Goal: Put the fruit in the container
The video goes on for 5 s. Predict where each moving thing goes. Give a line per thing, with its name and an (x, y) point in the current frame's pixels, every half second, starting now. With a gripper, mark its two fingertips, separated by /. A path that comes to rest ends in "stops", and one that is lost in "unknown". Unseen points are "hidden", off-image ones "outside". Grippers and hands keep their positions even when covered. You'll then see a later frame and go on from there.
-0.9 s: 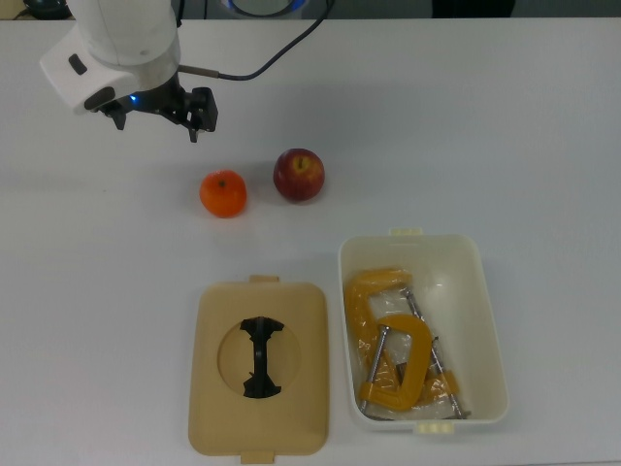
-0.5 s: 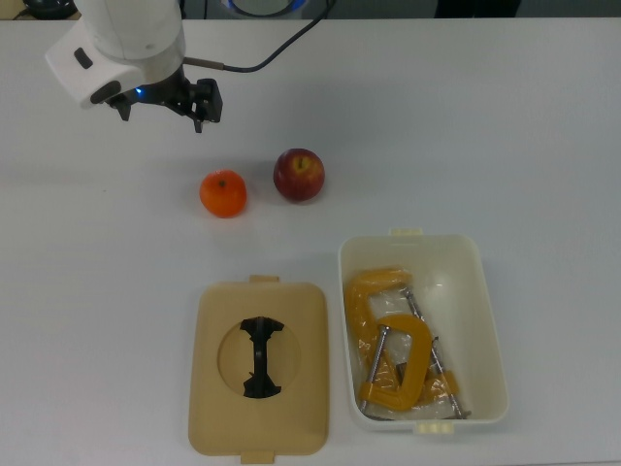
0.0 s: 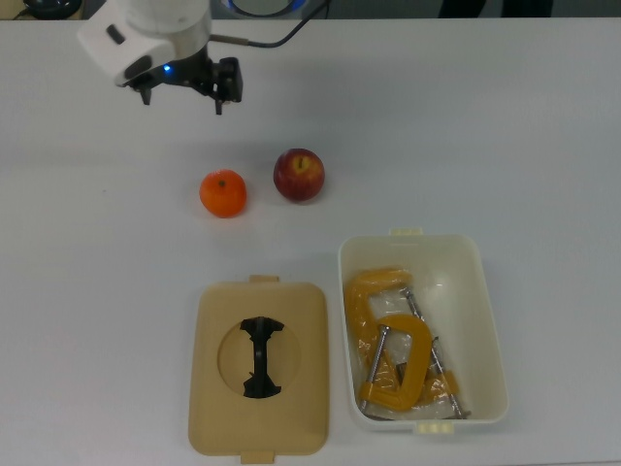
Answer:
orange: (223, 193) (223, 193) (223, 193) (226, 193) (223, 197) (231, 193) (318, 226) (381, 265) (368, 296) stops
gripper: (150, 100)/(216, 110) (181, 121)/(242, 126) (193, 181)/(249, 184) (203, 190)/(256, 191) (203, 195)/(248, 196) (202, 190)/(255, 192) (313, 229)/(369, 226) (354, 260)/(411, 257) (331, 201)/(402, 200) (280, 140)/(343, 136) (268, 149)/(323, 144)

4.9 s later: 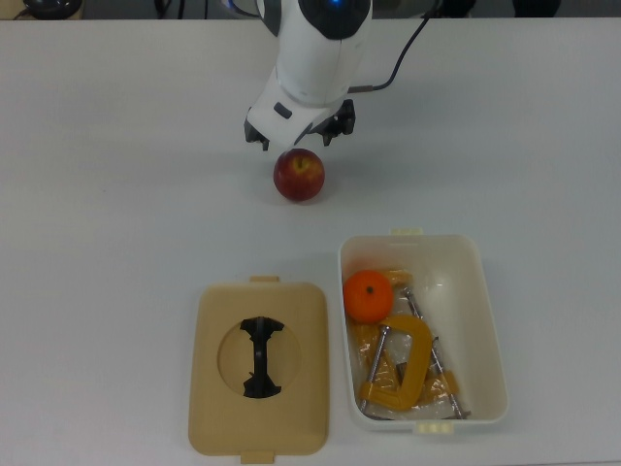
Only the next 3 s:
red apple: (299, 175) (295, 177) (297, 178) (317, 198) (348, 232) (384, 285) (382, 375)
gripper: (269, 146)/(325, 142) (268, 168)/(320, 162) (274, 178)/(321, 172) (285, 190)/(338, 184) (314, 234)/(376, 229) (349, 234)/(418, 229) (298, 177)/(367, 176)

